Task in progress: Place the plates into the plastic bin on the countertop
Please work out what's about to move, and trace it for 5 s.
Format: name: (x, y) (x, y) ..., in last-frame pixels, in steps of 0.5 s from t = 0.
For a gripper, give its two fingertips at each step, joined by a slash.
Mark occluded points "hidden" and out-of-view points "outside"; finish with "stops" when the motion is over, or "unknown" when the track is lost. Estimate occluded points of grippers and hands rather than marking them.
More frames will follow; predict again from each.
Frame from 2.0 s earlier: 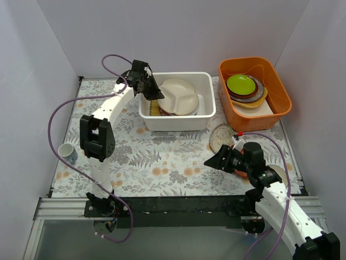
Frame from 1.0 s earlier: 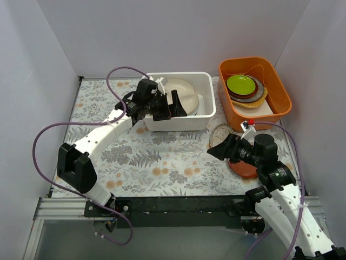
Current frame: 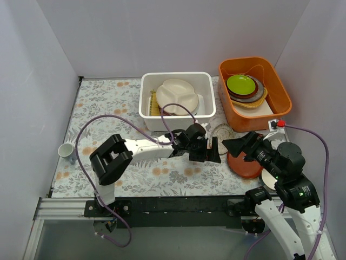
red round plate: (245, 162) (245, 162) (245, 162) (245, 162) (244, 167) (241, 164) (232, 160) (221, 141) (207, 127) (195, 109) (184, 90)
robot's left gripper: (205, 161)/(221, 162) (220, 165)/(232, 165) (227, 164)/(235, 164) (227, 164)/(230, 164) (227, 164)/(228, 164) (220, 165)/(222, 165) (211, 163)/(212, 163) (199, 140)/(200, 140) (185, 128)/(186, 127) (177, 112)/(179, 112) (164, 96)/(165, 96)
robot's right gripper: (223, 140)/(236, 142) (229, 140)/(242, 142) (230, 141)/(244, 143) (231, 141)/(244, 143) (231, 141)/(244, 143) (230, 141)/(243, 143) (228, 142)/(242, 144) (227, 141)/(239, 143) (226, 141)/(239, 143) (226, 142)/(238, 144) (225, 143)/(237, 146)

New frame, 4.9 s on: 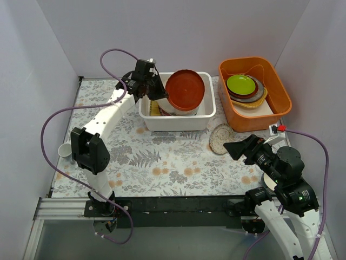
red round plate: (185, 90) (180, 93) (177, 97) stops
robot's left gripper: (167, 96)/(168, 96) (159, 99)/(160, 99) (152, 99)/(162, 94) (148, 85)/(162, 77) (163, 102)/(178, 97) (181, 129)/(197, 126) (193, 152)/(204, 149) (198, 159)/(207, 156) (207, 157)/(214, 154) (212, 155)/(216, 153) (213, 154)/(217, 151)
robot's right gripper: (225, 143)/(237, 146) (225, 143)/(237, 146) (225, 144)/(237, 146) (224, 144)/(237, 146) (221, 144)/(234, 147) (218, 148)/(230, 151) (217, 150)/(229, 154) (216, 154)/(229, 158) stops

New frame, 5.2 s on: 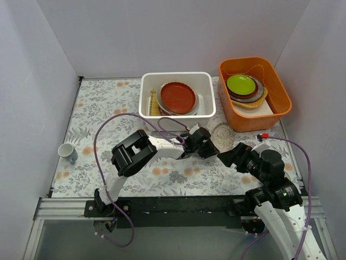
speckled beige plate: (222, 138) (222, 138) (222, 138) (222, 138) (222, 138) (222, 139) (219, 145) (209, 153) (204, 155) (207, 153) (205, 152)
robot's left gripper: (215, 153)/(218, 151) (213, 155)/(214, 154) (205, 159)/(209, 156) (211, 154)/(215, 152) (214, 152)/(216, 150) (214, 152)/(215, 151) (204, 156)/(205, 155) (185, 166)/(189, 163) (184, 163)/(191, 159) (191, 160)/(193, 159) (192, 161)/(193, 161)
robot's right gripper: (218, 155)/(231, 158) (219, 155)/(231, 159) (219, 155)/(231, 159) (219, 155)/(231, 159) (219, 156)/(231, 159) (219, 157)/(231, 160) (218, 157)/(231, 160) (217, 158)/(230, 162) (215, 161)/(227, 165) (213, 162)/(225, 166) (213, 163)/(225, 168)

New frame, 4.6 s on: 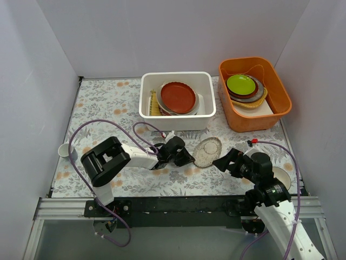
speckled beige plate: (207, 152) (204, 152) (196, 160) (199, 168) (199, 169) (199, 171) (197, 172) (198, 173) (196, 173) (197, 163) (196, 137)
robot's left gripper: (192, 160)/(193, 159) (191, 162)/(192, 161) (182, 168)/(183, 168) (184, 175)/(185, 175) (184, 177)/(185, 177) (171, 175)/(186, 173) (180, 175)/(190, 175) (190, 177)/(192, 177) (187, 177)/(189, 177) (189, 167)/(191, 167) (188, 140)/(190, 140)
robot's right gripper: (213, 162)/(225, 166) (213, 163)/(225, 168) (210, 166)/(220, 171) (207, 164)/(213, 167) (211, 165)/(211, 165) (210, 168)/(211, 168) (207, 166)/(208, 166) (208, 166)/(209, 166) (203, 164)/(212, 166) (206, 166)/(216, 168) (206, 167)/(216, 170)

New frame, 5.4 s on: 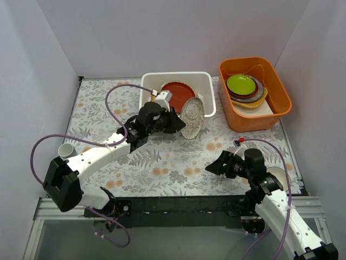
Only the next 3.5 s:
speckled beige plate: (192, 118) (180, 91) (177, 93) (176, 94) (175, 96) stops
robot's left gripper: (183, 123)/(185, 123) (173, 97)/(175, 97) (171, 99)/(172, 98) (170, 100)/(171, 99) (163, 100)/(174, 94) (158, 88)/(172, 82) (145, 97)/(162, 92) (129, 125)/(147, 120)
robot's right gripper: (206, 168)/(216, 170) (206, 168)/(216, 171) (206, 169)/(216, 172) (206, 170)/(217, 172) (206, 170)/(217, 172) (206, 170)/(217, 172) (208, 166)/(219, 168) (217, 155)/(233, 158)

